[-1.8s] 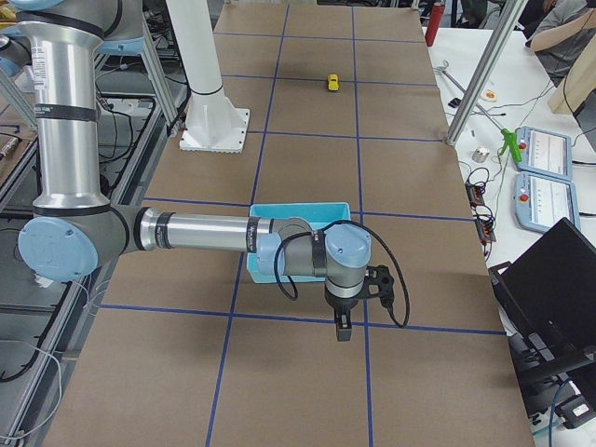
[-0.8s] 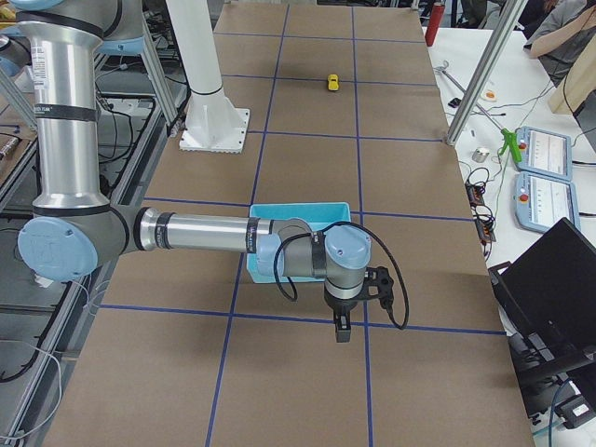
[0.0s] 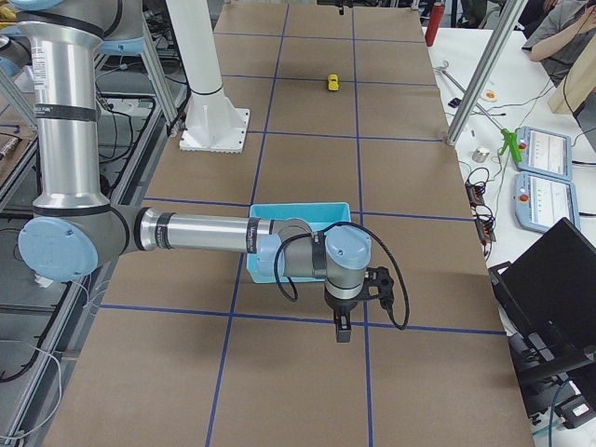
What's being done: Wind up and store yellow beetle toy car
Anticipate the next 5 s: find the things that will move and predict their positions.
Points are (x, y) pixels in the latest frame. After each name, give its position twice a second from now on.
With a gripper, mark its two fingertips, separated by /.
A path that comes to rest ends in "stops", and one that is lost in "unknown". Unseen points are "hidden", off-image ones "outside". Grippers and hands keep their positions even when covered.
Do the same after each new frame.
robot's left gripper: (350, 9)/(341, 16) (349, 32)/(337, 36) (344, 54)/(330, 56) (342, 62)/(326, 63) (342, 65)/(324, 66) (340, 66)/(322, 66) (338, 71)/(321, 70) (342, 76)/(325, 75) (342, 78)/(325, 77) stops

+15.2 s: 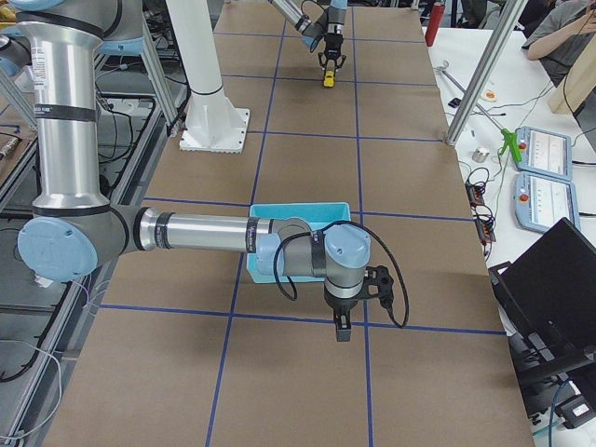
yellow beetle toy car: (329, 79) (328, 77) (327, 75) (326, 83) (325, 97) (324, 111) (324, 118) stops
robot's left gripper: (333, 78)/(324, 77) (332, 76)/(323, 75) (331, 74)/(323, 73) (331, 72)/(322, 71) (336, 68)/(319, 66) (336, 67)/(320, 65) (342, 62)/(325, 61) (350, 49)/(335, 50) (350, 32)/(339, 36) (349, 21)/(340, 27) (342, 14)/(335, 19)
robot's right gripper: (337, 302)/(340, 335) (337, 302)/(340, 335) (337, 302)/(340, 335) (337, 302)/(340, 335) (337, 302)/(340, 335) (337, 302)/(340, 335) (337, 302)/(340, 335) (337, 302)/(340, 336) (338, 299)/(342, 333) (342, 268)/(351, 298) (358, 208)/(373, 230)

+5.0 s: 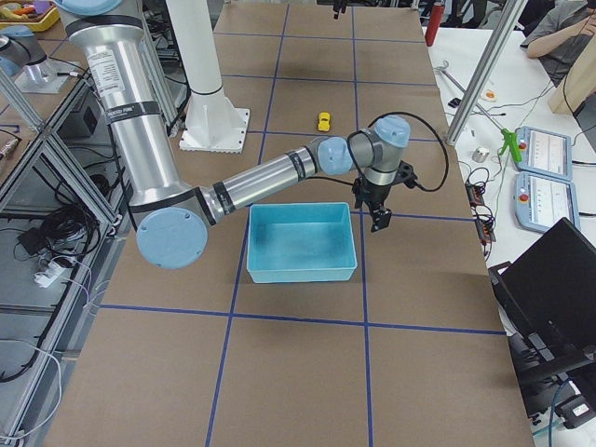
robot's right gripper: (358, 210)/(373, 232) (354, 177)/(374, 190) (346, 159)/(367, 169) (335, 139)/(356, 148) (326, 117)/(348, 125) (322, 114)/(343, 119) (324, 112)/(345, 115) (328, 111)/(349, 114) (322, 116)/(342, 119) (315, 116)/(335, 118) (311, 117)/(331, 119)

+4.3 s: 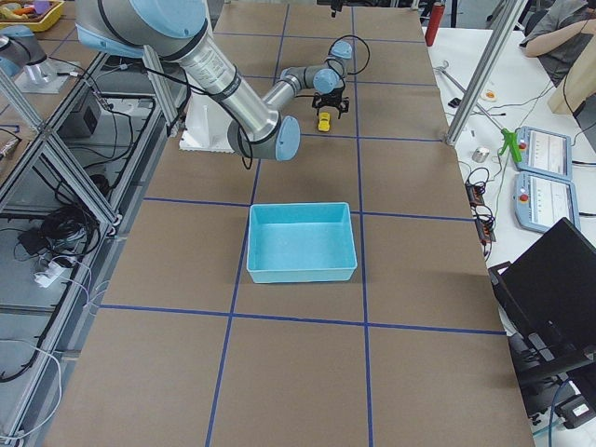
yellow beetle toy car: (324, 122) (324, 122) (324, 122) (324, 122) (331, 122) (337, 121) (344, 124) (354, 134) (363, 145) (356, 166) (340, 195)
robot's right gripper: (318, 115)/(338, 118) (311, 116)/(330, 118) (314, 121)/(333, 122) (314, 123)/(332, 124) (317, 124)/(329, 125) (325, 119)/(336, 120) (343, 130)/(355, 130) (359, 141)/(371, 142) (363, 147)/(376, 148) (353, 167)/(367, 170) (337, 203)/(352, 206)

